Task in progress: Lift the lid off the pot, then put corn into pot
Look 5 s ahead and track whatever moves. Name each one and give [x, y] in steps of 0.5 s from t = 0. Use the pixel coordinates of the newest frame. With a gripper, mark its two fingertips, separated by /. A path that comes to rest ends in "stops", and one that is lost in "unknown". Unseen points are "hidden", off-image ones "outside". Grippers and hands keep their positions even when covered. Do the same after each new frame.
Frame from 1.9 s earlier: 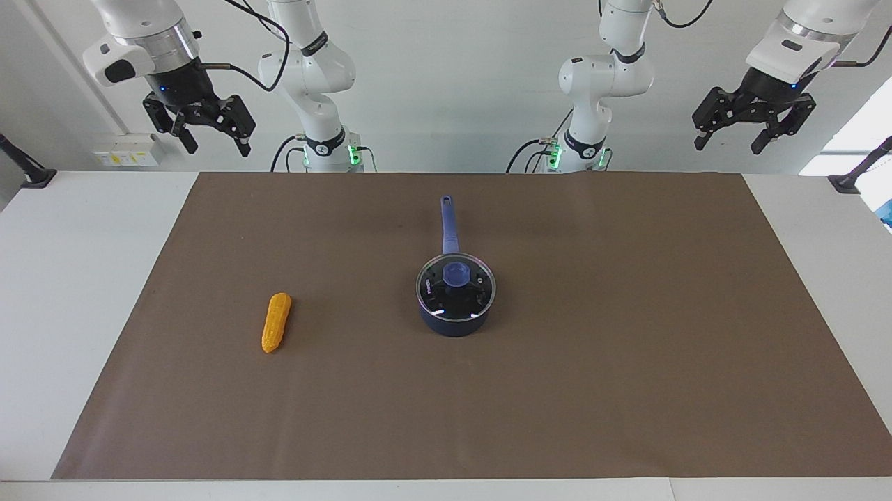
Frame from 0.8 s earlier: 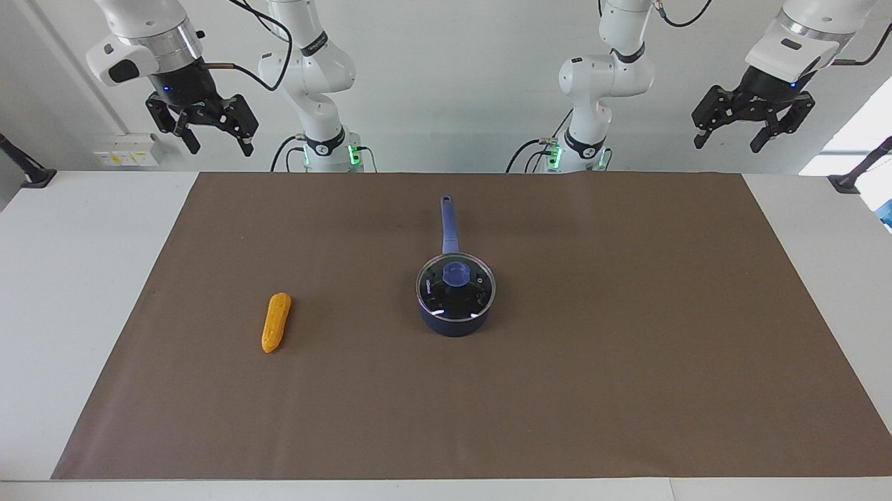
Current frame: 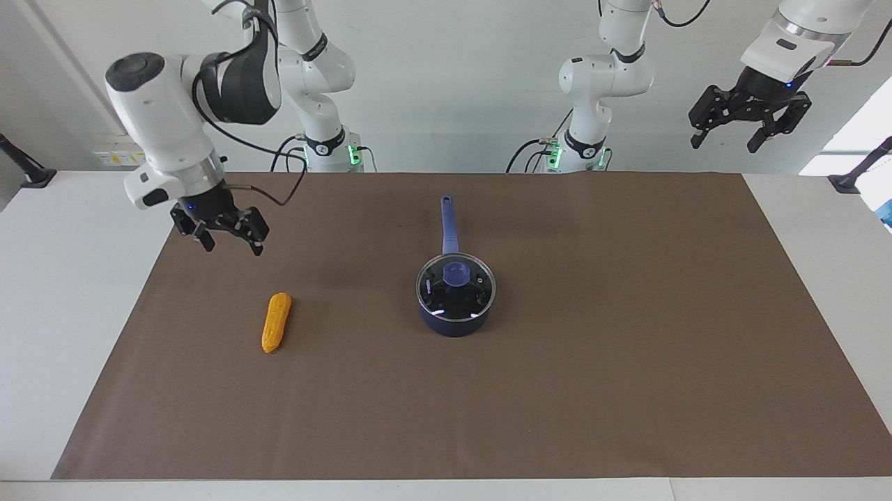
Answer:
yellow corn cob: [276, 323] [276, 323] [276, 323] [276, 323] [275, 323] [265, 315] [246, 285] [245, 238] [263, 236] [270, 235] [336, 233]
glass lid with blue knob: [456, 285] [456, 285] [456, 285] [456, 285] [456, 285] [456, 285] [456, 285] [457, 287] [462, 289] [472, 290] [543, 301]
robot's left gripper: [699, 144]/[752, 148] [674, 155]/[728, 160] [585, 187]/[636, 192] [522, 221]/[569, 226] [459, 262]/[502, 264] [442, 269]/[484, 272] [436, 277]/[477, 278] [444, 281]/[470, 281] [448, 283]/[474, 284] [458, 282]/[485, 282] [527, 296]/[556, 296]
robot's right gripper: [212, 248]/[257, 253] [231, 302]/[272, 306] [251, 316]/[288, 320] [251, 326]/[289, 329] [261, 330]/[291, 331] [255, 336]/[271, 337] [235, 295]/[254, 295] [234, 248]/[253, 249] [251, 245]/[269, 247] [258, 244]/[275, 247] [293, 233]/[309, 239]

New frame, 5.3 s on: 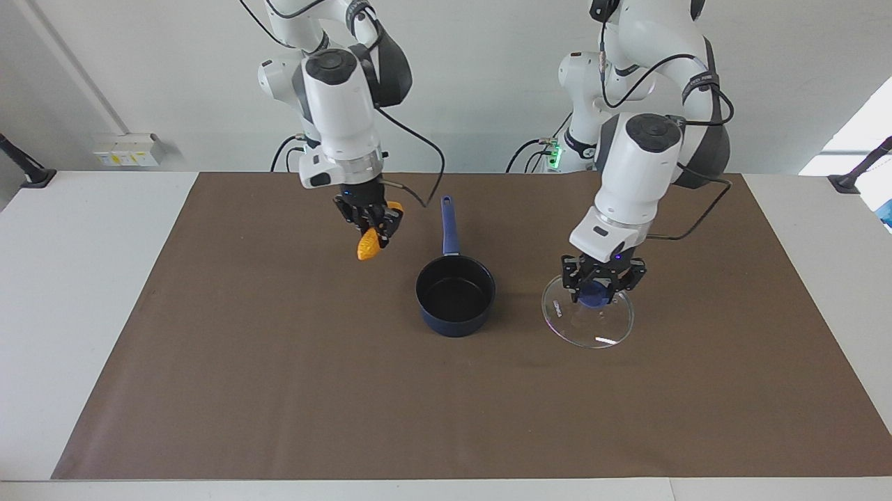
yellow corn cob: [379, 231] [443, 276] [461, 286] [456, 293] [462, 298] [470, 299] stops
glass lid with blue knob: [588, 309] [671, 317] [699, 318] [699, 325] [681, 326] [672, 323] [665, 319] stops
robot's left gripper: [577, 300]/[607, 301] [664, 308]/[693, 311] [694, 307]/[724, 312] [693, 317]/[720, 322] [676, 319]/[702, 323] [667, 317]/[692, 321] [661, 312]/[685, 317] [659, 310]/[691, 316] [669, 307]/[711, 315] [689, 266]/[737, 274] [707, 212]/[761, 220]
robot's right gripper: [369, 240]/[384, 246] [434, 284]/[449, 289] [451, 293]/[466, 295] [446, 302]/[462, 303] [443, 300]/[471, 301] [419, 298]/[460, 300] [324, 249]/[369, 250] [248, 198]/[295, 198] [198, 180]/[247, 179] [172, 151]/[225, 152] [178, 152]/[231, 152]

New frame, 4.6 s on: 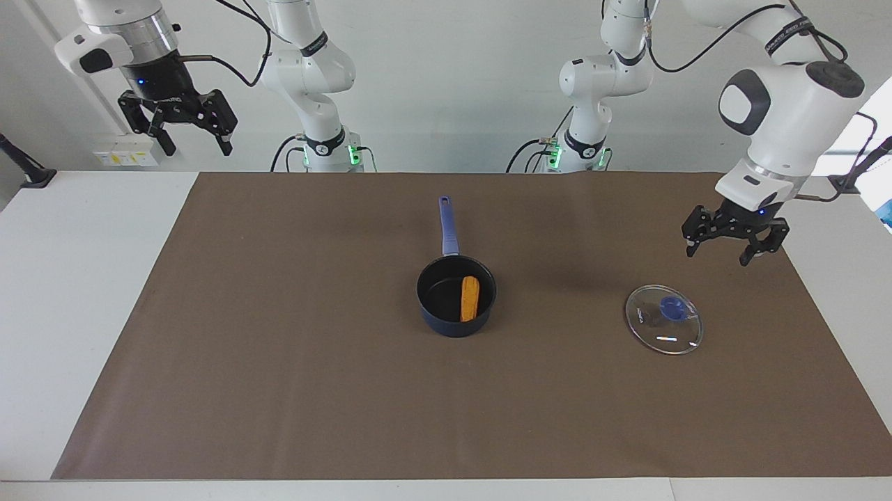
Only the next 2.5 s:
robot's left gripper: [694, 250]/[745, 258] [708, 206]/[763, 214] [712, 177]/[768, 183] [709, 163]/[765, 167] stops

